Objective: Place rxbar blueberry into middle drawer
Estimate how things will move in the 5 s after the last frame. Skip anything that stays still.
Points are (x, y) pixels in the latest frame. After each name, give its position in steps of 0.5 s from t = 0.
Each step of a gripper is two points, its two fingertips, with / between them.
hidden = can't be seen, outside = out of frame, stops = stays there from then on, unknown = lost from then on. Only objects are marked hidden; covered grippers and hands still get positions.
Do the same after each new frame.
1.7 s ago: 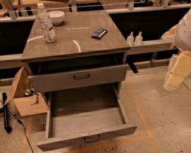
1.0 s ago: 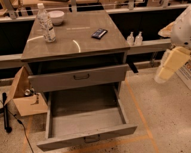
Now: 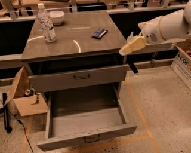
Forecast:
white gripper with yellow fingers: (122, 54)/(121, 51) (119, 48)/(118, 46) (116, 46)/(115, 43) (112, 44)/(111, 42) (104, 42)/(103, 40) (99, 41)/(98, 39) (97, 39)/(97, 37) (96, 38)/(96, 35) (94, 37)/(93, 35) (91, 37)/(91, 34) (88, 36)/(88, 34)

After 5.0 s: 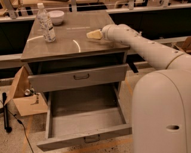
dark blue snack bar: (99, 33) (99, 33) (99, 33) (99, 33) (96, 33) (97, 30) (100, 32) (102, 35) (104, 37) (102, 39) (104, 42)
white gripper with yellow fingers: (88, 36)/(88, 34) (89, 36)/(89, 33) (90, 36)/(90, 33) (90, 35)/(91, 32) (89, 33)/(89, 31) (90, 31)/(91, 28) (93, 31)/(93, 28) (95, 33)/(95, 30) (96, 35)/(96, 32) (95, 36)/(95, 33) (96, 38)/(96, 35)

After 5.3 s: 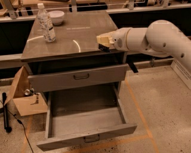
dark blue snack bar: (105, 45) (100, 61) (89, 76) (88, 78) (86, 86) (83, 96) (81, 105) (81, 111) (82, 114) (83, 117) (84, 120)
white gripper with yellow fingers: (98, 41)/(98, 37) (93, 56)/(93, 53) (83, 73)/(83, 69) (82, 75)/(82, 72) (80, 83)/(80, 80) (78, 94)/(78, 91) (76, 104)/(76, 101) (76, 109)/(76, 106) (76, 112)/(77, 108) (77, 115)/(79, 109) (78, 118)/(81, 109)

